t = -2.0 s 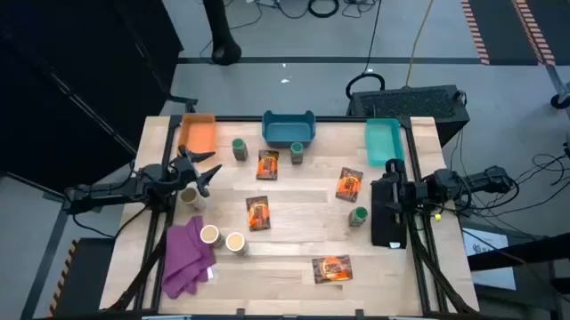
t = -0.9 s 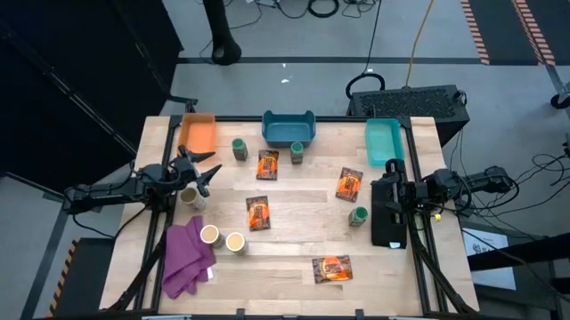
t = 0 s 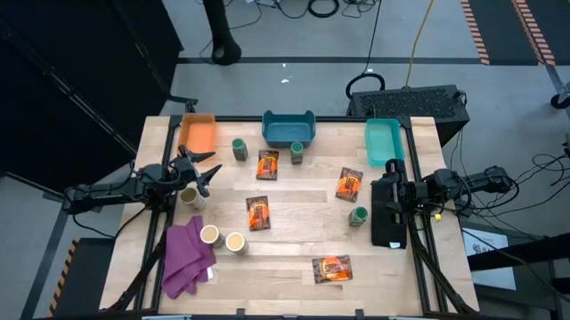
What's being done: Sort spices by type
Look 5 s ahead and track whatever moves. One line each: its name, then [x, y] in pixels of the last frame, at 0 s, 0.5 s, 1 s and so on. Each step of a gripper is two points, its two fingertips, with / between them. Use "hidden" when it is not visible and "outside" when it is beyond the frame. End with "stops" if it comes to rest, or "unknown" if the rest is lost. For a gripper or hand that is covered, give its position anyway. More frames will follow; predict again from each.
robot's left gripper: [216, 154]/[222, 165] [216, 154]/[222, 166] [216, 154]/[222, 166] [216, 154]/[222, 165] [216, 154]/[222, 166] [211, 152]/[210, 162] [224, 143]/[225, 154] [249, 145]/[254, 156] [252, 148]/[257, 159] [247, 139]/[254, 148] [247, 139]/[254, 149]
robot's right gripper: [373, 201]/[371, 185] [373, 201]/[371, 185] [373, 201]/[371, 185] [373, 201]/[371, 185] [372, 201]/[372, 185] [375, 175]/[378, 160] [368, 149]/[375, 137] [352, 138]/[361, 128] [348, 142]/[356, 131] [347, 141]/[356, 132] [344, 143]/[352, 136]

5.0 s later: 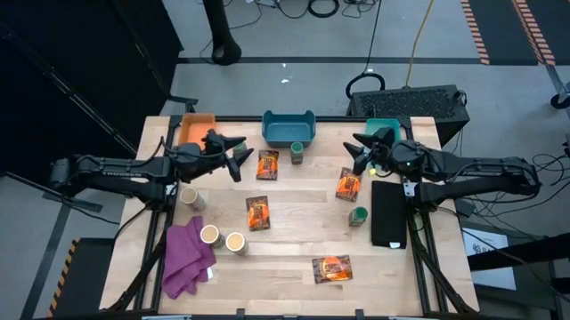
orange and brown spice packet: [258, 213] [258, 213] [258, 213] [258, 213] [258, 213] [258, 213] [257, 211] [256, 209] [259, 185] [272, 142] [280, 120]
robot's left gripper: [247, 139]/[254, 149] [260, 155]/[263, 167] [242, 193]/[243, 206] [259, 200]/[260, 212] [260, 200]/[263, 212] [258, 201]/[261, 212] [259, 205]/[259, 209] [259, 203]/[259, 203] [262, 181]/[262, 181] [272, 130]/[272, 130] [279, 112]/[279, 112]
robot's right gripper: [344, 143]/[352, 136] [345, 148]/[353, 141] [346, 142]/[356, 134] [347, 134]/[357, 125] [349, 131]/[358, 122] [349, 131]/[358, 121] [349, 131]/[358, 121] [349, 131]/[358, 121] [349, 131]/[358, 121] [349, 130]/[359, 121] [358, 127]/[369, 118]

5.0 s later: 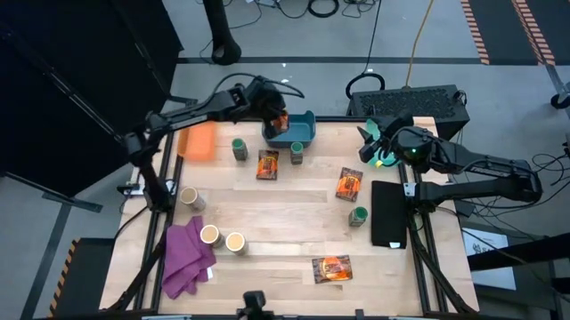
orange and brown spice packet: [280, 120] [283, 116] [285, 122] [287, 128] stops
robot's left gripper: [279, 112]/[279, 112] [282, 104]/[282, 104] [282, 112]/[283, 113] [280, 113]/[282, 118] [278, 120]/[280, 127] [284, 149]/[285, 156] [261, 160]/[263, 168] [240, 139]/[244, 146] [240, 139]/[243, 147] [238, 128]/[242, 135] [236, 126]/[241, 132]
robot's right gripper: [358, 127]/[369, 118] [358, 127]/[369, 117] [359, 128]/[369, 119] [359, 128]/[369, 119] [359, 128]/[369, 119] [357, 129]/[368, 120] [345, 130]/[356, 122] [315, 137]/[324, 127] [299, 134]/[309, 126] [286, 133]/[298, 126] [289, 139]/[302, 130]

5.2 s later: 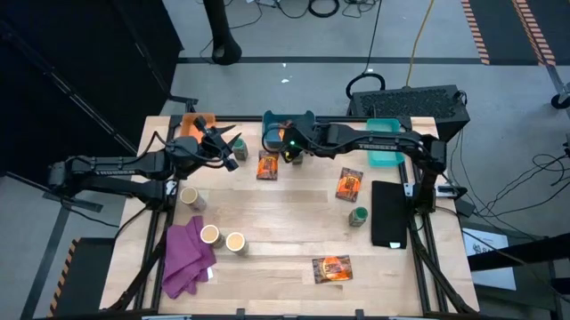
robot's right gripper: [292, 142]/[306, 134] [289, 150]/[304, 141] [290, 151]/[302, 145] [290, 152]/[299, 147] [291, 152]/[299, 147] [292, 150]/[300, 144] [302, 142]/[311, 135] [319, 132]/[328, 126] [338, 121]/[347, 116] [357, 116]/[367, 112] [366, 108]/[376, 106]

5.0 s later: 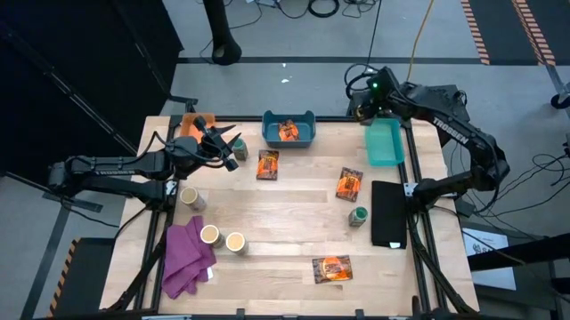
robot's right gripper: [366, 108]/[376, 106] [374, 106]/[384, 103] [377, 120]/[387, 117] [376, 119]/[385, 116] [375, 118]/[384, 115] [374, 118]/[383, 115] [375, 121]/[383, 118] [373, 125]/[381, 121] [371, 125]/[382, 121] [370, 125]/[383, 121] [372, 121]/[385, 117]

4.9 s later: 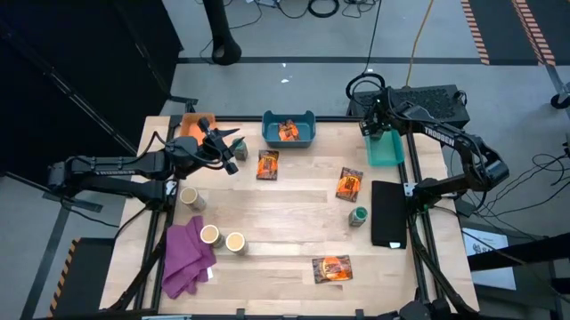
robot's left gripper: [240, 129]/[244, 136] [240, 129]/[244, 136] [240, 129]/[244, 136] [240, 129]/[244, 136] [240, 129]/[244, 136] [240, 129]/[244, 136] [243, 132]/[247, 139] [245, 132]/[249, 140] [245, 134]/[249, 141] [254, 189]/[253, 197] [248, 217]/[248, 225]
robot's right gripper: [371, 124]/[384, 119] [374, 122]/[387, 117] [383, 140]/[384, 140] [381, 132]/[381, 132] [381, 130]/[381, 130] [381, 136]/[381, 136] [361, 138]/[361, 138] [324, 148]/[324, 148] [306, 195]/[306, 195] [314, 181]/[314, 181] [321, 163]/[321, 163]

